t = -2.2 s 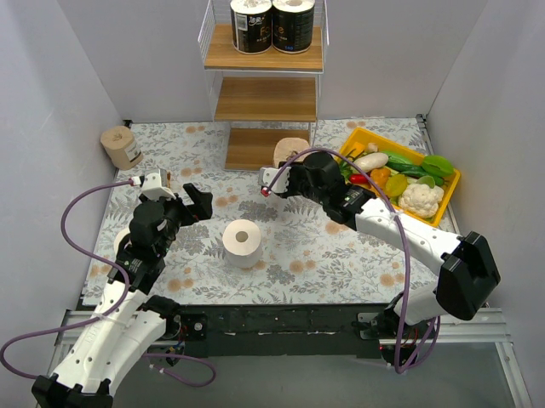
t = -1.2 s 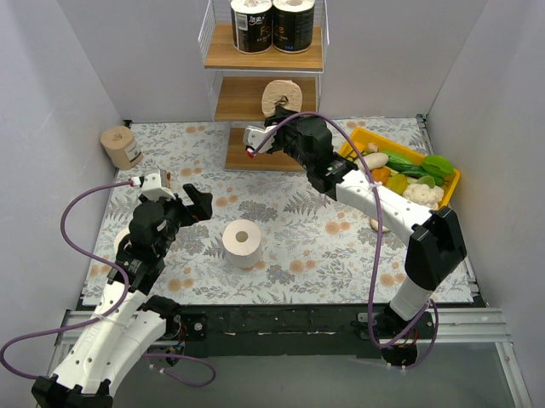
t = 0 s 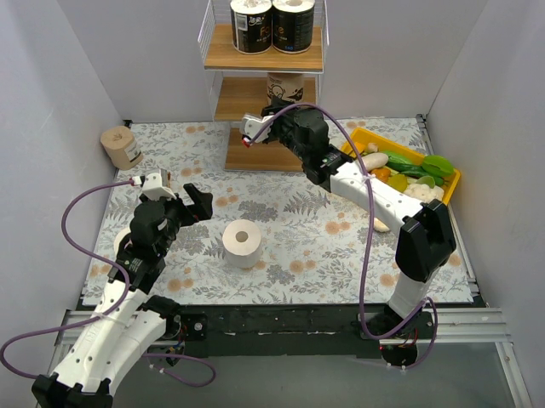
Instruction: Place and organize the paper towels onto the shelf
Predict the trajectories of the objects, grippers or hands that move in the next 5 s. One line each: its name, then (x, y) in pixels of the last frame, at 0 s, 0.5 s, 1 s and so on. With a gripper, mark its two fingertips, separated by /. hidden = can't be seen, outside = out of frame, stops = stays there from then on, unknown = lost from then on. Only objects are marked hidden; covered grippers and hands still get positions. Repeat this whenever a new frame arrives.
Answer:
robot's left gripper: (181, 199)/(211, 193) (180, 199)/(209, 193) (177, 200)/(207, 193) (175, 202)/(205, 193) (163, 188)/(193, 172) (129, 154)/(142, 124) (119, 163)/(119, 139) (117, 157)/(117, 134) (116, 160)/(116, 138) (119, 156)/(119, 143) (128, 159)/(128, 147)
robot's right gripper: (270, 107)/(273, 97) (267, 108)/(270, 99) (278, 95)/(282, 85) (263, 122)/(270, 110) (276, 194)/(301, 167) (303, 220)/(327, 196) (295, 233)/(315, 210) (291, 229)/(312, 206) (291, 226)/(312, 204) (290, 224)/(311, 203) (293, 220)/(315, 200)

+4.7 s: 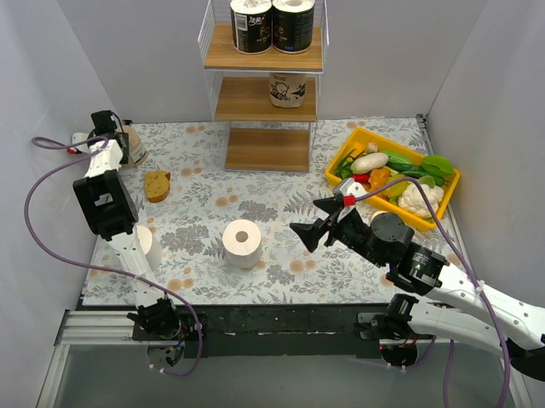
brown-wrapped paper roll with white label: (127, 146) (138, 147) (167, 140) (203, 152) (221, 144) (234, 123) (244, 110) (248, 106) (252, 103) (247, 97) (242, 95)
robot's left gripper: (123, 157)/(123, 145) (131, 157)/(132, 145) (147, 147)/(153, 135) (191, 164)/(199, 157) (203, 147)/(210, 142) (220, 120)/(228, 114) (225, 116)/(233, 108) (230, 109)/(237, 100) (233, 102)/(240, 93) (225, 88)/(233, 79) (219, 89)/(234, 74)
robot's right gripper: (291, 222)/(312, 201) (296, 219)/(318, 198) (314, 219)/(339, 200) (323, 219)/(348, 203) (319, 223)/(344, 208) (323, 222)/(347, 208) (325, 221)/(349, 207) (333, 220)/(357, 206) (338, 219)/(363, 206) stops

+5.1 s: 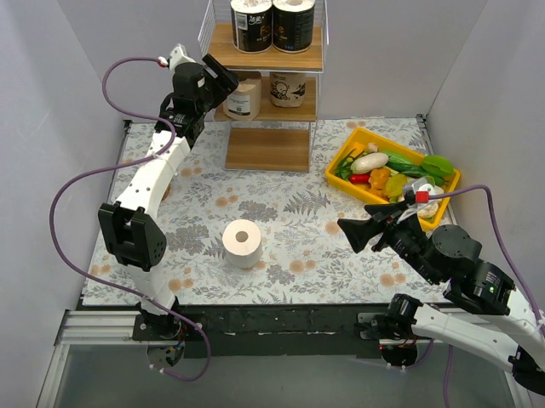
white paper roll: (243, 243) (243, 243) (243, 243) (243, 243) (243, 243) (243, 243) (243, 243) (243, 243) (243, 243) (243, 243) (256, 228)
robot's left gripper: (218, 89)/(234, 75) (215, 89)/(233, 75) (241, 113)/(254, 107) (234, 112)/(247, 107) (228, 106)/(242, 101) (232, 107)/(247, 101) (223, 128)/(247, 123) (183, 185)/(213, 177) (164, 197)/(194, 188) stops
robot's right gripper: (339, 219)/(364, 206) (338, 220)/(363, 207) (336, 220)/(361, 207) (337, 220)/(361, 207) (337, 220)/(361, 207) (337, 219)/(362, 207) (324, 222)/(351, 210) (274, 228)/(297, 215) (246, 230)/(268, 219) (242, 235)/(264, 227) (253, 225)/(265, 222)

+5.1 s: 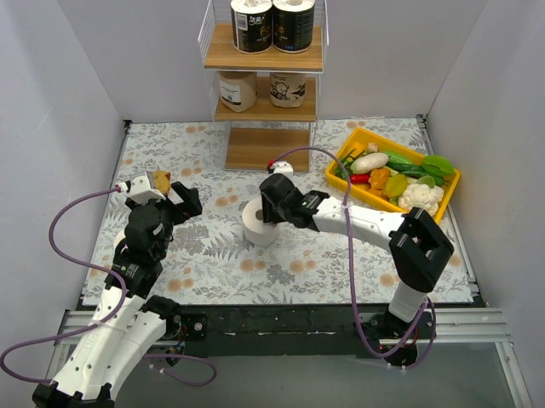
white paper roll: (261, 222) (284, 197) (284, 197) (284, 197) (284, 197) (283, 192) (284, 174) (285, 155) (288, 149) (290, 144) (291, 142)
robot's left gripper: (166, 198)/(196, 188) (166, 198)/(197, 189) (166, 198)/(197, 188) (166, 198)/(196, 188) (165, 198)/(196, 188) (157, 198)/(188, 187) stops
robot's right gripper: (265, 212)/(278, 210) (290, 184)/(308, 186) (273, 184)/(288, 173) (269, 198)/(284, 185) (269, 200)/(282, 188) (272, 198)/(279, 189) (276, 183)/(278, 172) (280, 169)/(282, 158) (279, 157)/(282, 140) (280, 160)/(281, 150) (285, 158)/(287, 148)

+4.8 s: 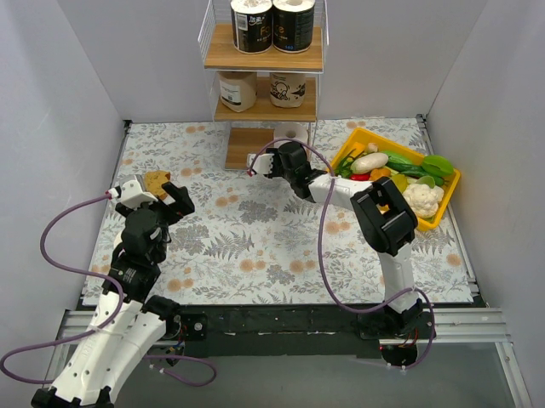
white paper roll: (139, 249) (139, 249) (139, 249) (139, 249) (139, 249) (139, 249) (139, 249) (139, 249) (180, 224) (234, 215) (247, 213)
robot's left gripper: (154, 199)/(185, 186) (154, 200)/(184, 187) (153, 216)/(181, 196) (125, 232)/(146, 207) (126, 238)/(142, 211) (132, 244)/(143, 221) (133, 243)/(142, 221) (136, 237)/(140, 227) (175, 213)/(183, 205) (237, 203)/(246, 198) (243, 196)/(269, 188)
robot's right gripper: (283, 158)/(284, 147) (283, 159)/(286, 148) (253, 181)/(269, 155) (272, 217)/(293, 195) (270, 219)/(290, 198) (268, 211)/(287, 191) (268, 213)/(287, 193) (271, 214)/(290, 194) (283, 207)/(304, 188) (308, 205)/(334, 188) (305, 207)/(330, 190)

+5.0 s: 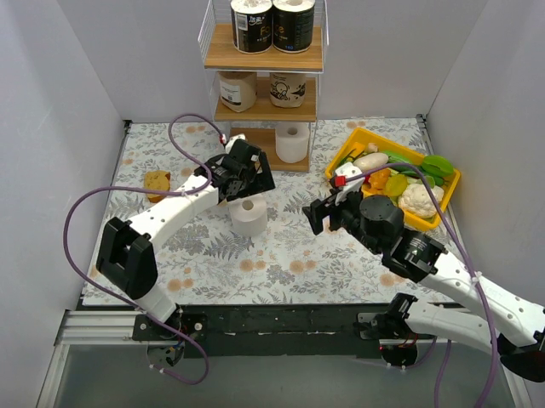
white paper roll: (248, 213) (248, 213) (248, 213) (248, 213) (248, 213) hidden (252, 165) (251, 159) (249, 148) (250, 138) (250, 138)
robot's left gripper: (243, 194)/(270, 186) (180, 194)/(205, 175) (159, 215)/(185, 197) (139, 213)/(163, 189) (137, 214)/(160, 190) (137, 215)/(160, 191) (136, 215)/(160, 191) (137, 215)/(160, 191) (137, 215)/(160, 191) (140, 214)/(164, 191) (170, 202)/(197, 191)
robot's right gripper: (303, 206)/(329, 190) (265, 205)/(286, 189) (230, 218)/(248, 202) (231, 219)/(248, 205) (236, 215)/(245, 206) (252, 217)/(254, 205) (252, 184)/(252, 173) (248, 175)/(248, 164) (247, 165)/(246, 150) (250, 175)/(253, 149) (260, 192)/(284, 169)

